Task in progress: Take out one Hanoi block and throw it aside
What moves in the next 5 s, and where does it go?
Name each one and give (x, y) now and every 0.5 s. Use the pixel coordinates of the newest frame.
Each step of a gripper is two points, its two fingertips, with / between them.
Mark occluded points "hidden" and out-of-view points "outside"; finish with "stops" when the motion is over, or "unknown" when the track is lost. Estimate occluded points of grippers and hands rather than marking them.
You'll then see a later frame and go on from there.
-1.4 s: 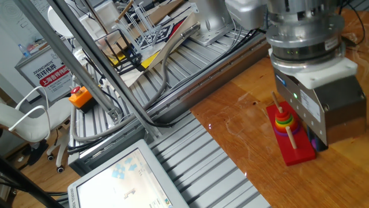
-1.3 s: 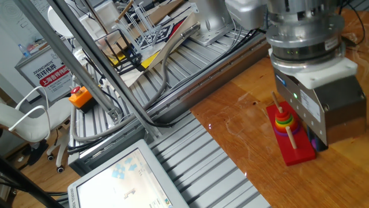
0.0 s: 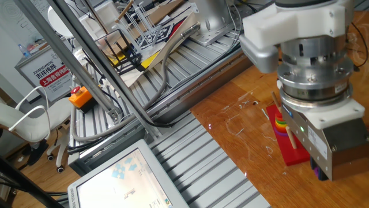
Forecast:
small purple ring: (320, 171) (321, 176) (321, 180) (321, 183) (321, 185) (322, 185) (323, 185) (325, 187) (329, 191) stops
robot gripper: (323, 178)/(317, 168) (324, 183)/(317, 173) (324, 188)/(317, 177) (325, 191)/(318, 180) (325, 193)/(318, 181) (325, 193)/(318, 182) (325, 193)/(319, 182) (328, 195)/(318, 181) (333, 198)/(317, 178) (333, 199)/(317, 178) (332, 196)/(315, 175)

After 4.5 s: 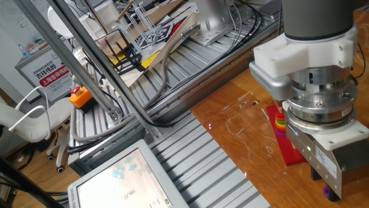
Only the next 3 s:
robot gripper: (333, 199)/(317, 178) (332, 196)/(315, 175) (329, 187)/(312, 168) (319, 164)/(308, 152) (306, 145)/(300, 137) (296, 137)/(292, 130) (291, 134)/(287, 128)

